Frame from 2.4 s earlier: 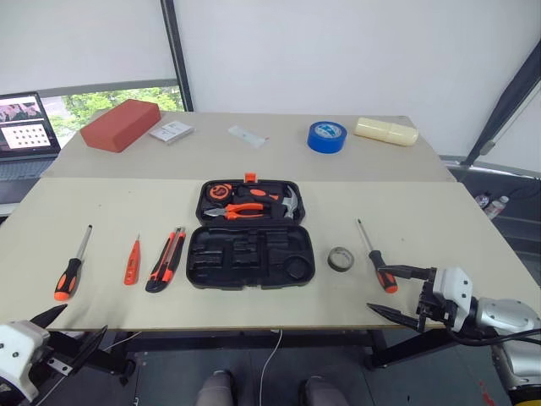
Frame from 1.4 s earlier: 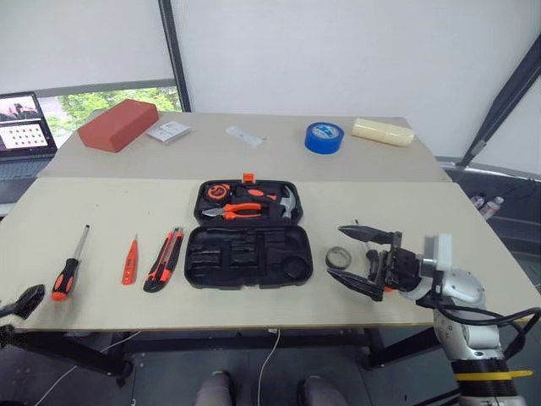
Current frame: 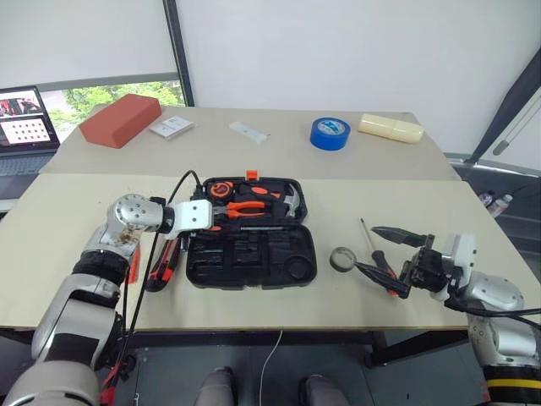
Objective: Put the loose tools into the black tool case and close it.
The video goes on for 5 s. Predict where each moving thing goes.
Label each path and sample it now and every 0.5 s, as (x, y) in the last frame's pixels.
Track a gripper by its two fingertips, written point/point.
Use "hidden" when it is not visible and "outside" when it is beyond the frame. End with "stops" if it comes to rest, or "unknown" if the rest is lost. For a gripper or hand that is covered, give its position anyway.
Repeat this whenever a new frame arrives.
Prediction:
orange and black flathead screwdriver: (234, 230) (237, 234) (235, 233) (236, 234) (237, 235) (237, 235) (241, 236) (226, 238) stops
orange and black Phillips screwdriver: (381, 261) (381, 261) (380, 261) (379, 261) (379, 261) (378, 261) (388, 266) (298, 220) (282, 231) (267, 242) (265, 244)
orange voltage tester pen: (134, 261) (136, 258) (135, 257) (136, 258) (137, 258) (137, 258) (139, 258) (123, 267) stops
orange and black utility knife: (167, 259) (168, 257) (168, 257) (168, 257) (168, 257) (168, 257) (172, 258) (156, 264) stops
small black tape roll: (343, 259) (343, 259) (341, 258) (341, 258) (341, 258) (341, 258) (346, 261) (332, 257) stops
left gripper: (234, 227)/(234, 233) (252, 226)/(252, 231) (252, 215)/(258, 227) (222, 234)/(232, 257) (192, 254)/(205, 287) (183, 267)/(200, 310) (192, 267)/(207, 310) (152, 271)/(180, 301) (149, 268)/(178, 298) (145, 265)/(176, 294) (143, 266)/(174, 294)
right gripper: (370, 228)/(353, 263) (371, 232)/(353, 265) (377, 241)/(359, 272) (406, 263)/(382, 287) (435, 284)/(406, 301) (407, 255)/(380, 271) (386, 261)/(377, 268) (292, 217)/(293, 226) (282, 228)/(282, 236) (272, 238)/(270, 246) (259, 238)/(258, 243)

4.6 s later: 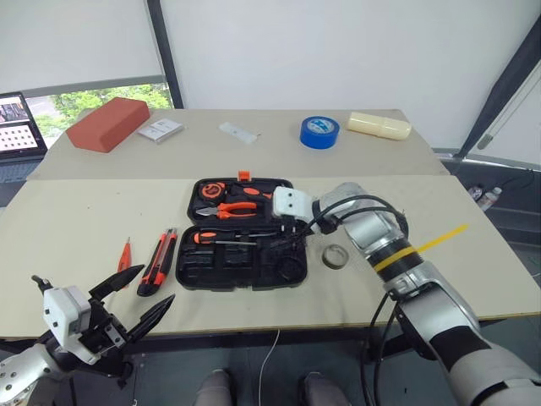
orange voltage tester pen: (124, 265) (124, 265) (124, 265) (124, 265) (120, 267) (121, 267) (106, 261) (187, 242) (220, 248) (223, 247) (226, 247)
left gripper: (145, 265)/(176, 294) (143, 267)/(173, 294) (107, 295)/(129, 315) (50, 340)/(57, 346) (42, 285)/(85, 274) (118, 267)/(134, 265) (105, 265)/(112, 267) (180, 240)/(182, 252) (212, 245)/(211, 255) (218, 241)/(218, 254) (228, 230)/(230, 251)
right gripper: (270, 239)/(269, 248) (256, 237)/(255, 242) (273, 228)/(270, 243) (312, 216)/(304, 247) (314, 203)/(309, 244) (297, 200)/(298, 245) (303, 202)/(304, 249) (327, 218)/(323, 258) (331, 228)/(325, 267) stops

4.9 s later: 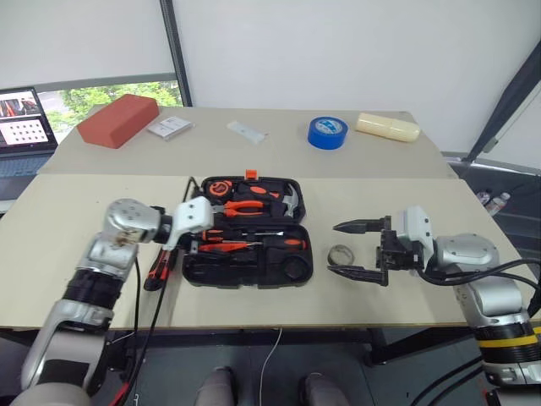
orange voltage tester pen: (226, 247) (225, 247) (227, 247) (226, 248) (225, 249) (224, 250) (223, 251) (224, 251) (222, 252) (216, 253) (228, 250)
orange and black utility knife: (164, 259) (167, 257) (167, 257) (167, 257) (167, 257) (167, 258) (166, 259) (167, 258) (164, 259) (159, 258) (205, 240)
left gripper: (228, 233)/(230, 256) (225, 218)/(228, 230) (235, 242)/(232, 246) (238, 244)/(236, 248) (233, 242)/(231, 247) (204, 253)/(209, 259) (129, 278)/(153, 285) (52, 324)/(94, 329) (112, 274)/(145, 278) (148, 257)/(167, 262) (199, 233)/(203, 254)
right gripper: (332, 228)/(326, 267) (333, 226)/(326, 264) (338, 231)/(329, 266) (337, 230)/(326, 265) (337, 230)/(326, 265) (339, 230)/(329, 267) (341, 231)/(333, 269) (344, 233)/(337, 272) (328, 219)/(323, 264) (325, 215)/(320, 260) (347, 228)/(342, 271)

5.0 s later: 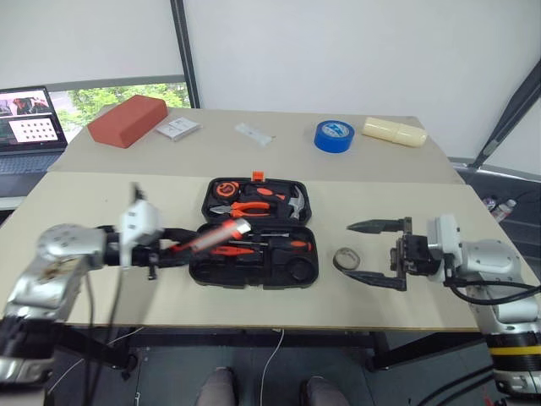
orange and black utility knife: (205, 240) (232, 266) (235, 272) stops
small black tape roll: (347, 260) (339, 257) (339, 257) (340, 258) (341, 259) (339, 259) (339, 259) (339, 259) (349, 260) (318, 263) (300, 265)
left gripper: (199, 233)/(203, 254) (227, 260)/(226, 276) (233, 258)/(238, 282) (236, 262)/(238, 279) (238, 266)/(238, 275) (238, 269)/(236, 274) (201, 243)/(209, 283) (196, 267)/(207, 311) (203, 266)/(214, 310) (193, 270)/(208, 313) (183, 270)/(202, 310)
right gripper: (347, 228)/(342, 271) (347, 236)/(343, 281) (348, 232)/(343, 275) (349, 234)/(342, 275) (350, 236)/(341, 274) (352, 239)/(341, 275) (398, 261)/(382, 293) (351, 239)/(344, 274) (344, 261)/(338, 277) (316, 265)/(310, 280) (298, 264)/(295, 281)

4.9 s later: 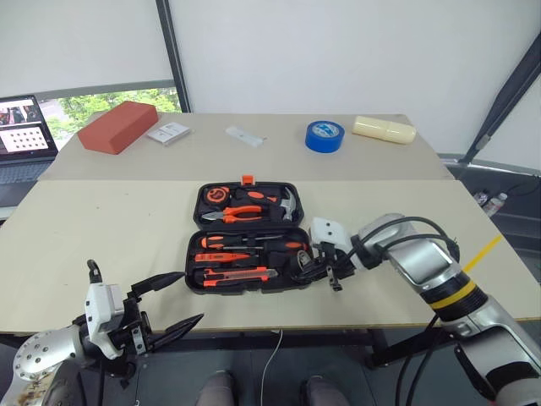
orange and black flathead screwdriver: (234, 241) (232, 241) (229, 241) (233, 249) (235, 255) (235, 255) (236, 253) (232, 245) hidden hidden hidden
orange and black Phillips screwdriver: (271, 248) (270, 247) (266, 246) (273, 256) (276, 262) (276, 262) (276, 260) (272, 249) hidden hidden hidden
orange voltage tester pen: (222, 257) (220, 258) (217, 258) (221, 266) (222, 273) (222, 273) (223, 271) (221, 264) hidden hidden hidden
orange and black utility knife: (236, 277) (233, 277) (231, 277) (234, 288) (237, 294) (237, 294) (238, 293) (237, 284) hidden hidden hidden
small black tape roll: (301, 264) (294, 271) (292, 270) (298, 282) (301, 290) (301, 290) (302, 288) (299, 274) hidden hidden hidden
black tool case: (249, 239) (247, 239) (244, 238) (249, 246) (251, 252) (251, 252) (251, 250) (246, 229) (252, 256) (252, 271) (244, 263)
left gripper: (187, 273)/(205, 314) (169, 260)/(192, 296) (157, 222)/(161, 225) (194, 234)/(197, 238) (161, 247)/(172, 252) (193, 220)/(194, 225) (200, 220)/(200, 226) (178, 211)/(181, 217) (165, 225)/(171, 231) (174, 233)/(179, 238) (190, 235)/(192, 238)
right gripper: (299, 266)/(294, 280) (292, 256)/(297, 286) (303, 222)/(299, 228) (300, 233)/(299, 237) (320, 229)/(314, 240) (295, 218)/(294, 223) (297, 217)/(297, 222) (303, 200)/(303, 205) (331, 238)/(329, 244) (330, 271)/(328, 276) (301, 268)/(300, 272)

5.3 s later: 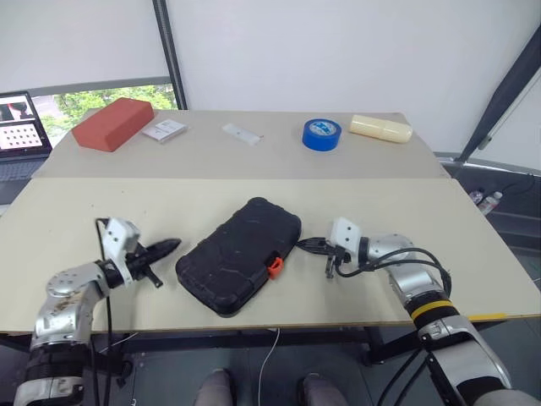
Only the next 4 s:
black tool case: (239, 256) (239, 257) (237, 258) (236, 260) (236, 260) (234, 260) (227, 262) (221, 263) (220, 264)
left gripper: (179, 239)/(182, 241) (201, 226)/(203, 229) (224, 236)/(226, 239) (248, 246)/(249, 250) (249, 245)/(250, 249) (247, 246)/(248, 249) (243, 247)/(244, 250) stops
right gripper: (297, 242)/(296, 245) (293, 251)/(293, 255) (283, 263)/(282, 266) (272, 274)/(271, 278) (272, 275)/(271, 280) (272, 273)/(271, 277) (267, 271)/(266, 276) (258, 274)/(257, 278) (253, 277)/(252, 282)

